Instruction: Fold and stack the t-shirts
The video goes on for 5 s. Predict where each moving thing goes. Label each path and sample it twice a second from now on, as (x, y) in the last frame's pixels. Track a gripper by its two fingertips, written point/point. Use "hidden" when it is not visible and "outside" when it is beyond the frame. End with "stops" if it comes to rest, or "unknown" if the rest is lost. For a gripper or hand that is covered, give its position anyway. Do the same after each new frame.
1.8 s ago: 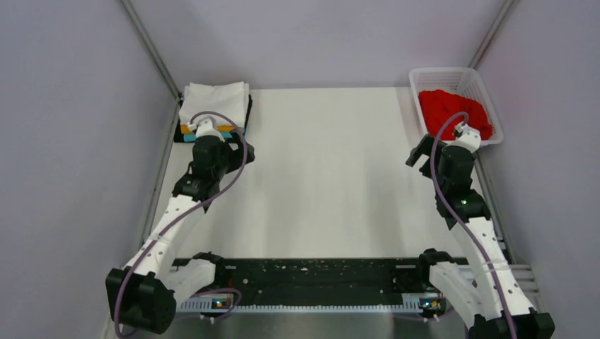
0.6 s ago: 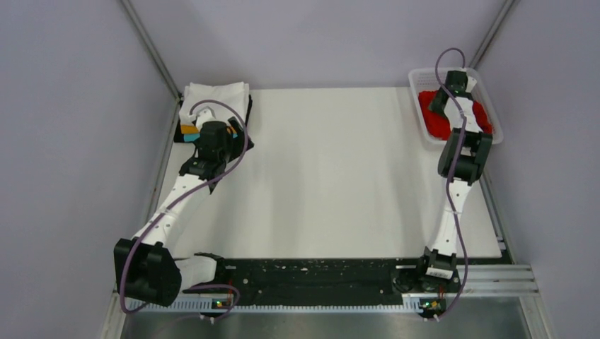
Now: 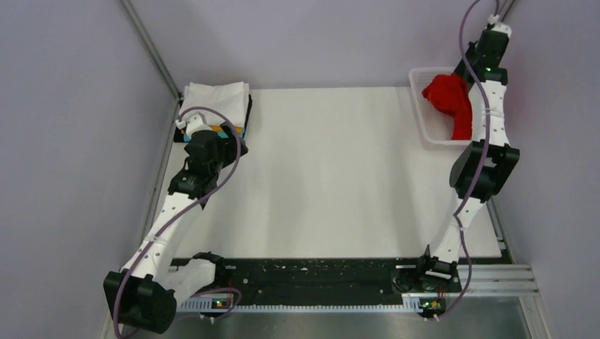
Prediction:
red t-shirt: (455, 103) (408, 83) (324, 131) (325, 186) (325, 187) (325, 188) (322, 187) (320, 166) (319, 140) (323, 164) (324, 192)
robot's left gripper: (219, 153)/(242, 140) (217, 155)/(241, 143) (207, 164)/(232, 150) (225, 180)/(248, 167) (248, 178)/(268, 167) (264, 170)/(273, 166) (266, 168)/(266, 168) (229, 129)/(229, 129) (151, 123)/(151, 123) (141, 116)/(141, 116) (229, 158)/(229, 158)
robot's right gripper: (459, 69)/(459, 69) (396, 24)/(396, 24) (355, 75)/(356, 75) (380, 151)/(407, 154) (318, 187)/(335, 170) (312, 187)/(324, 171) (326, 167)/(326, 167) (393, 117)/(393, 117) (451, 97)/(451, 97) (476, 88)/(476, 88) (379, 133)/(400, 135)

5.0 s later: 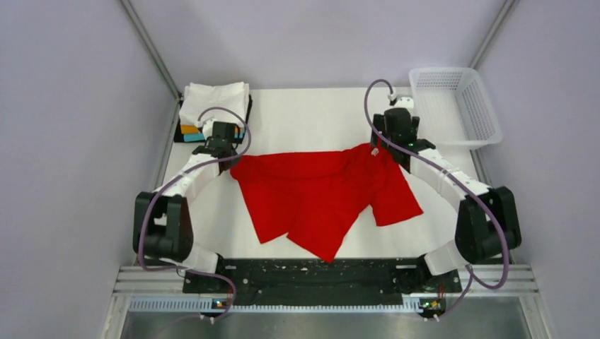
red t-shirt: (324, 194) (324, 193) (324, 192) (324, 193) (321, 192) (313, 168) (341, 155) (345, 168) (317, 183) (313, 188) (315, 188)
robot's left gripper: (230, 161)/(230, 161) (233, 163)/(233, 163) (236, 163)/(236, 163) (235, 164)/(235, 164) (235, 163)/(235, 163) (225, 129)/(225, 129) (195, 107)/(195, 107) (186, 118)/(186, 118) (232, 95)/(232, 95) (241, 141)/(260, 127) (258, 143)/(279, 133)
robot's right gripper: (377, 135)/(401, 137) (322, 185)/(343, 171) (320, 260)/(327, 240) (323, 247)/(323, 247) (345, 190)/(345, 190) (390, 119)/(390, 119) (459, 73)/(459, 73) (483, 60)/(483, 60) (392, 62)/(392, 62) (362, 108)/(386, 102) (351, 142)/(374, 143)

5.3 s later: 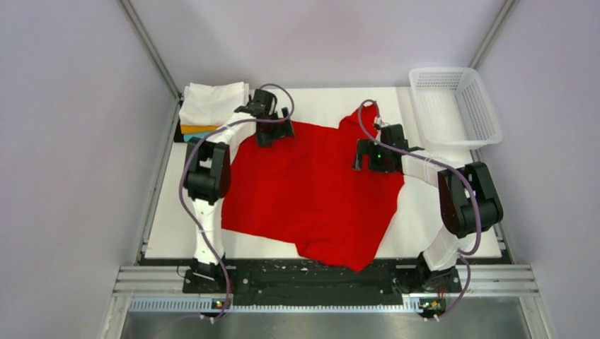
robot's left gripper: (272, 144)/(293, 137) (249, 114)/(270, 106) (266, 107)/(289, 102) (276, 161)/(298, 156) (274, 169)/(296, 163) (274, 150)/(296, 143) (271, 140)/(293, 133) (267, 120)/(286, 110) (259, 96)/(273, 81) (264, 106)/(283, 95) (257, 174)/(279, 164)
robot's right gripper: (353, 166)/(375, 168) (364, 171)/(388, 173) (356, 138)/(379, 141) (343, 121)/(362, 129) (335, 81)/(354, 87) (348, 121)/(371, 125) (355, 185)/(378, 191) (367, 188)/(390, 195) (372, 192)/(396, 198) (379, 186)/(404, 190) (371, 181)/(396, 185)

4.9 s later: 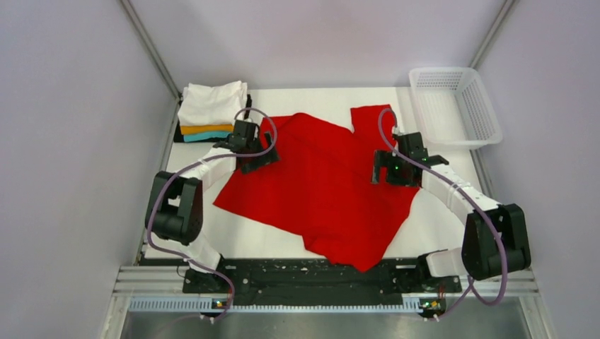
red t-shirt: (322, 184) (323, 175) (332, 158) (332, 157) (332, 157) (332, 157) (331, 153) (332, 148) stops
robot's left gripper: (258, 167)/(280, 159) (259, 170)/(280, 159) (258, 166)/(279, 154) (235, 181)/(257, 167) (232, 184)/(254, 170) (231, 184)/(253, 170) (230, 183)/(252, 170) (233, 181)/(255, 168) (240, 205)/(260, 193) (257, 205)/(269, 198) (267, 192)/(267, 192)
robot's right gripper: (373, 180)/(397, 183) (369, 157)/(393, 161) (375, 134)/(399, 137) (336, 226)/(355, 215) (348, 225)/(365, 218) (361, 214)/(361, 214) (368, 195)/(368, 195) (371, 147)/(387, 143) (363, 167)/(381, 164) (347, 161)/(361, 157) (347, 163)/(358, 157)

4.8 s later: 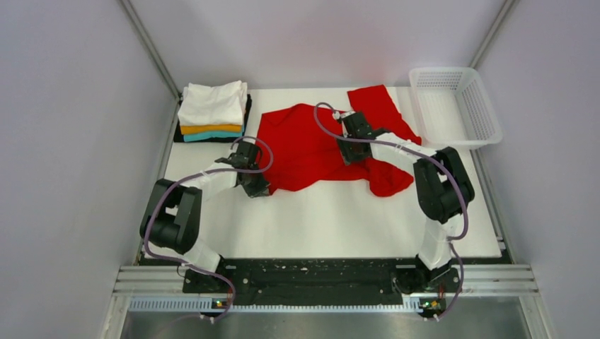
red t-shirt: (334, 146) (333, 146) (333, 146) (332, 151) (330, 171) (329, 176) (329, 177) (330, 170) (333, 164) stops
robot's left gripper: (267, 193)/(267, 193) (263, 191)/(263, 191) (256, 192)/(256, 192) (245, 195)/(245, 195) (224, 207)/(229, 204) (212, 196)/(236, 181) (254, 161)/(277, 150) (257, 150)/(278, 140) (257, 148)/(278, 137) (234, 167)/(257, 154) (225, 220)/(246, 206)
robot's right gripper: (348, 160)/(360, 155) (352, 162)/(360, 156) (361, 158)/(361, 158) (354, 207)/(354, 207) (350, 264)/(370, 254) (345, 216)/(368, 211) (367, 158)/(391, 162) (367, 136)/(389, 140) (368, 127)/(391, 128) (373, 131)/(401, 135) (361, 197)/(385, 200)

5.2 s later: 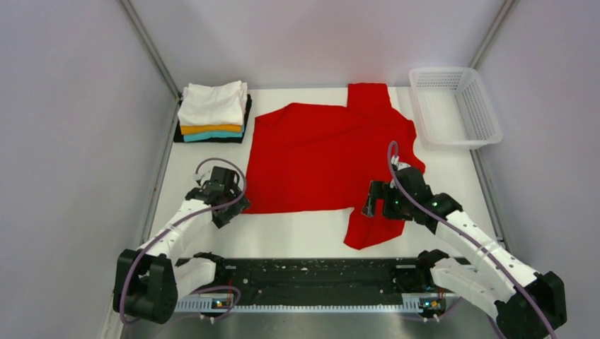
robot's left gripper: (229, 220)/(246, 207) (238, 215)/(249, 207) (248, 206)/(248, 206) (246, 211)/(246, 211) (241, 220)/(241, 220) (241, 222)/(241, 222) (244, 193)/(244, 193) (241, 178)/(241, 178) (238, 172)/(246, 163) (236, 176)/(254, 160) (246, 181)/(264, 167)
robot's right gripper: (364, 210)/(388, 213) (369, 215)/(395, 218) (365, 235)/(384, 236) (372, 237)/(384, 240) (383, 252)/(383, 252) (383, 252)/(383, 252) (375, 207)/(375, 207) (379, 176)/(379, 176) (371, 148)/(377, 150) (367, 167)/(382, 166) (372, 174)/(379, 173)

